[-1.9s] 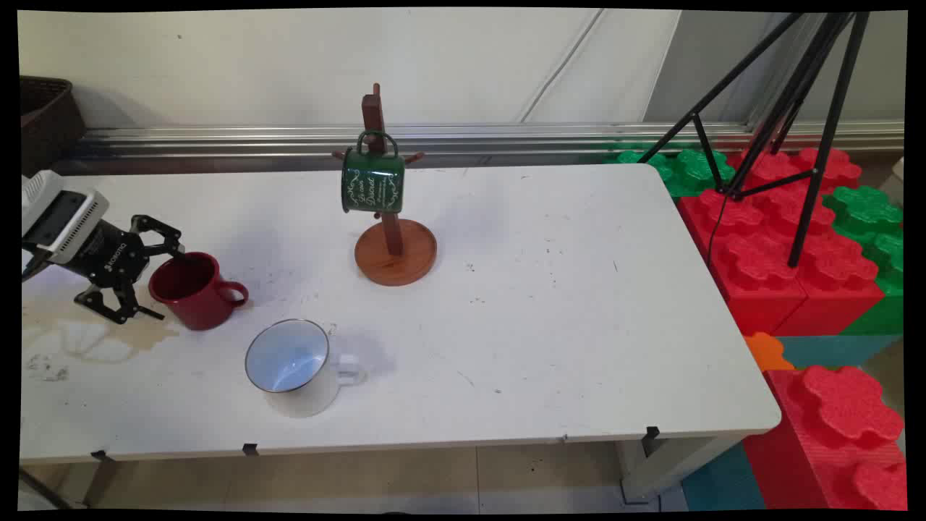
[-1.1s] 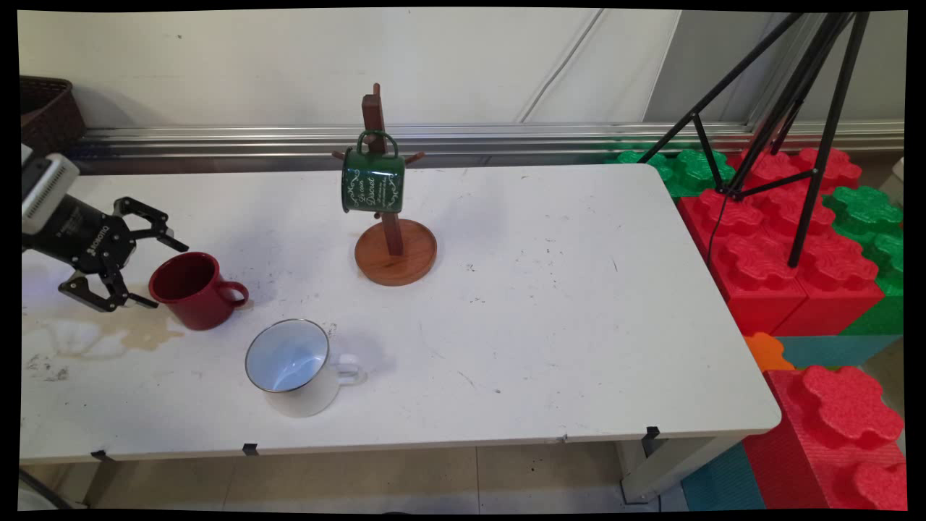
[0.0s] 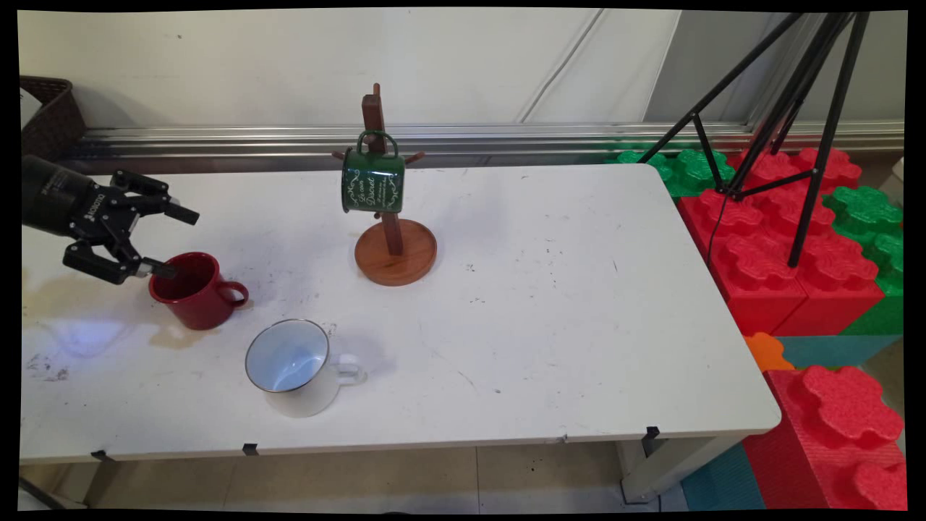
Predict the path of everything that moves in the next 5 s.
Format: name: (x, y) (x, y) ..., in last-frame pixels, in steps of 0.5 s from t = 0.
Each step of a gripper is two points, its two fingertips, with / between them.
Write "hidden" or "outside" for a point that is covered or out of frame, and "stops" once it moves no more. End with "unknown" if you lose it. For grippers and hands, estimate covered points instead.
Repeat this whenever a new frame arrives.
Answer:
black two-finger gripper: (175, 272)/(198, 219) (191, 255)/(210, 204) (205, 238)/(225, 190) (234, 228)/(254, 181) (265, 223)/(284, 177) (303, 222)/(317, 178) (340, 214)/(352, 174) (356, 209)/(367, 170) (370, 205)/(374, 173) (377, 202)/(379, 182) (380, 200)/(380, 190)

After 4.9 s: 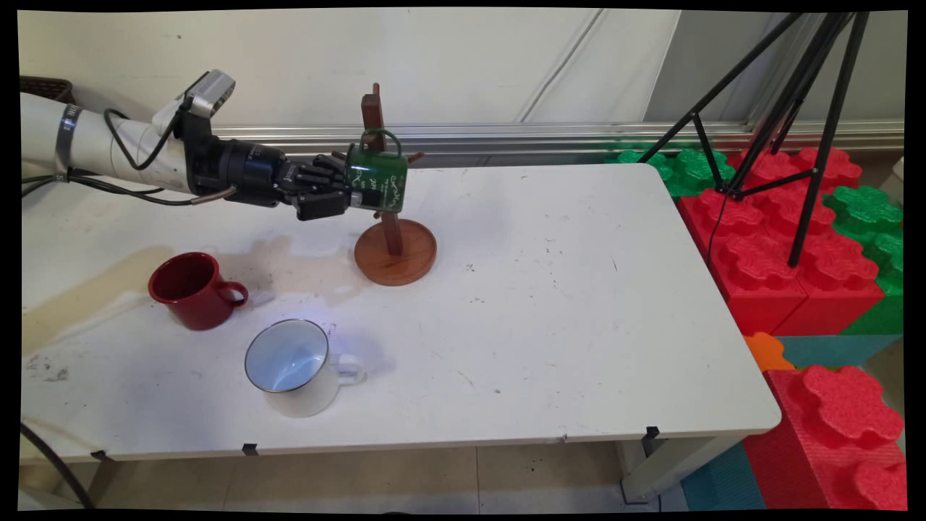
green mug: (376, 178) (372, 177) (357, 184) (327, 193) (296, 201) (264, 197) (238, 196) (217, 196) (209, 193) (214, 197) (222, 206)
black two-finger gripper: (380, 200)/(380, 190) (377, 200)/(377, 190) (362, 211)/(363, 201) (329, 221)/(331, 211) (297, 232)/(299, 220) (264, 228)/(267, 217) (235, 226)/(237, 216) (211, 225)/(214, 216) (201, 221)/(205, 213) (204, 223)/(209, 217) (211, 230)/(215, 224)

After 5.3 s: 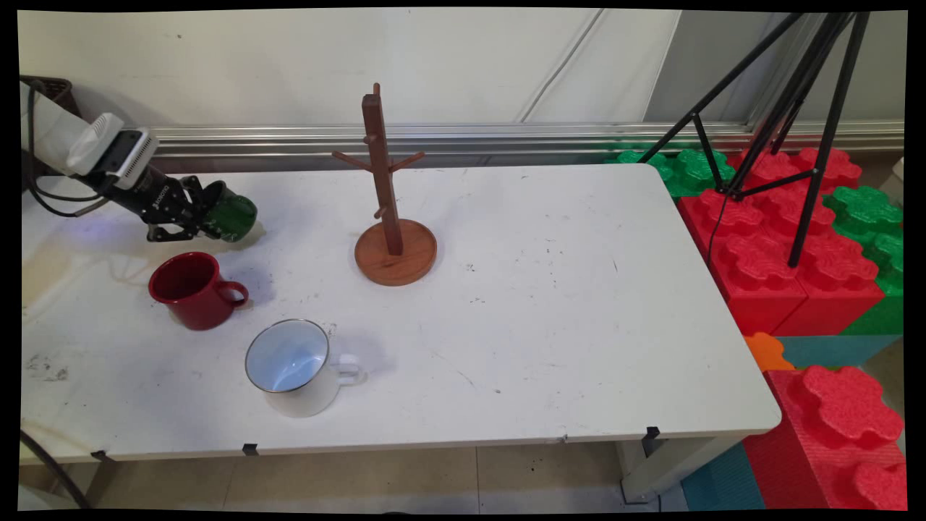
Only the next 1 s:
black two-finger gripper: (216, 237)/(220, 232) (216, 241)/(220, 234) (203, 252)/(219, 219)

